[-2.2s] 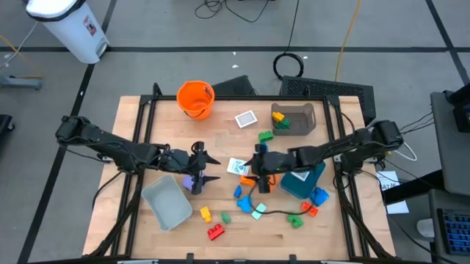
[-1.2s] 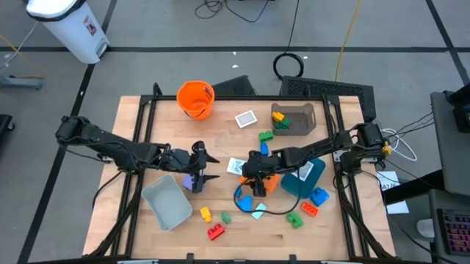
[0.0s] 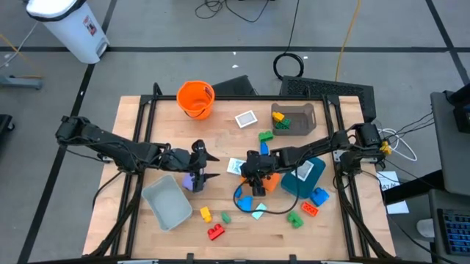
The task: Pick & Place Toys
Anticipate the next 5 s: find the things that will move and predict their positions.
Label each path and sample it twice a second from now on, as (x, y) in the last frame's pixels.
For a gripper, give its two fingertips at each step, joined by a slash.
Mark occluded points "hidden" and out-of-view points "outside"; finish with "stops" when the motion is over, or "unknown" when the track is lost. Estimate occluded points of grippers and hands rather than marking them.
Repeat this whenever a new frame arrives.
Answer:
orange toy block: (248, 180) (246, 180) (248, 173) (254, 157) (261, 140) (277, 116) (287, 107) (291, 111) (295, 114) hidden hidden
robot's right gripper: (243, 182)/(242, 176) (243, 183)/(242, 177) (242, 180)/(242, 175) (242, 175)/(242, 170) (255, 146)/(256, 140) (277, 108)/(279, 103) (287, 108)/(290, 105) (288, 112)/(291, 108) (290, 109)/(294, 105) (282, 107)/(287, 101) (256, 131)/(257, 124)

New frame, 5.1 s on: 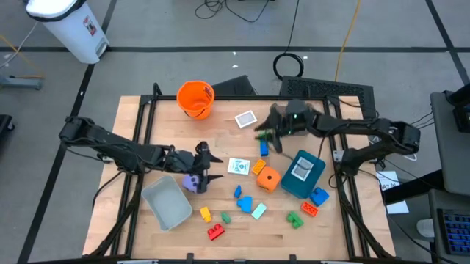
robot's left gripper: (224, 162)/(225, 176) (230, 163)/(230, 176) (232, 155)/(233, 168) (229, 157)/(229, 170) (206, 163)/(207, 175) (197, 172)/(202, 183) (197, 172)/(198, 184) (194, 166)/(195, 180) (199, 158)/(200, 177) (210, 163)/(210, 180) (199, 163)/(198, 182)
robot's right gripper: (254, 140)/(254, 133) (255, 159)/(254, 150) stops

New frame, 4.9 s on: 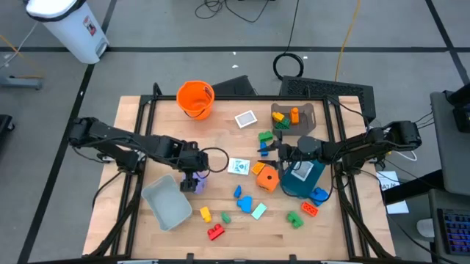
robot's left gripper: (200, 163)/(199, 181) (197, 162)/(197, 181) (197, 168)/(194, 187) (198, 172)/(192, 190) (198, 169)/(193, 188) (195, 168)/(189, 187) (198, 169)/(192, 187) (198, 172)/(192, 190) (199, 168)/(195, 186) (198, 171)/(194, 190) (200, 167)/(197, 186)

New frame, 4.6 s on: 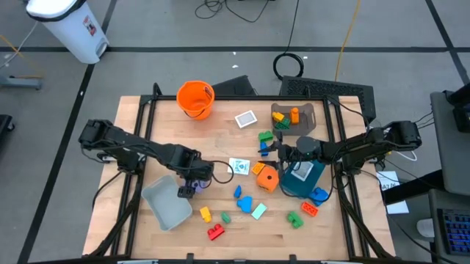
purple foam die: (196, 181) (195, 180) (195, 180) (195, 182) (196, 184) (196, 184) (195, 184) (197, 184) (196, 180) (186, 187) (173, 198)
robot's left gripper: (198, 170)/(194, 188) (201, 167)/(199, 186) (197, 167)/(197, 185) (196, 167)/(196, 185) (196, 170)/(196, 189) (199, 173)/(199, 190) (196, 180)/(197, 191) (196, 180)/(197, 186) (194, 172)/(194, 177) (181, 178)/(181, 180) (166, 189)/(167, 190)

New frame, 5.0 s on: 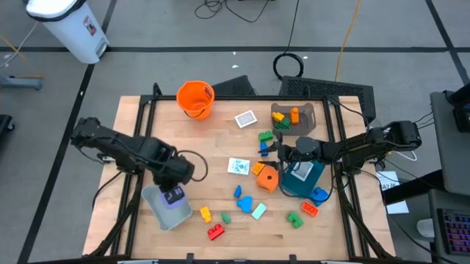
purple foam die: (173, 198) (175, 206) (175, 208) (177, 208) (175, 205) (172, 202) stops
robot's left gripper: (166, 189)/(167, 190) (170, 200)/(171, 201) (170, 200)/(171, 202) (172, 201)/(173, 203) (171, 202)/(172, 204) (173, 197)/(176, 203) (206, 194)/(207, 200) (246, 167)/(245, 176) (266, 161)/(266, 169) (248, 139)/(249, 148) (240, 145)/(240, 154)

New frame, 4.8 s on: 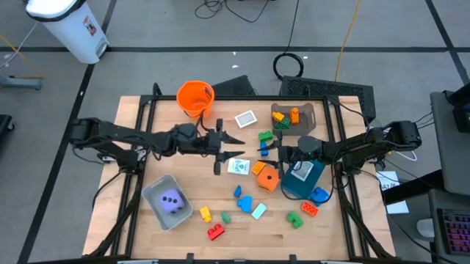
robot's left gripper: (245, 143)/(245, 152) (236, 150)/(236, 158) (234, 159)/(232, 167) (234, 156)/(232, 164) (226, 148)/(222, 155) (224, 164)/(220, 171) (224, 169)/(221, 176) (227, 161)/(225, 169) (228, 158)/(226, 166) (227, 160)/(225, 167) (227, 162)/(225, 170)
robot's right gripper: (258, 160)/(257, 151) (258, 160)/(257, 151) (257, 160)/(257, 151) (257, 159)/(257, 150) (257, 158)/(257, 149) (249, 150)/(251, 142) (250, 158)/(251, 149) (259, 130)/(260, 125) (248, 123)/(249, 117) (258, 135)/(259, 123) (260, 141)/(259, 129)

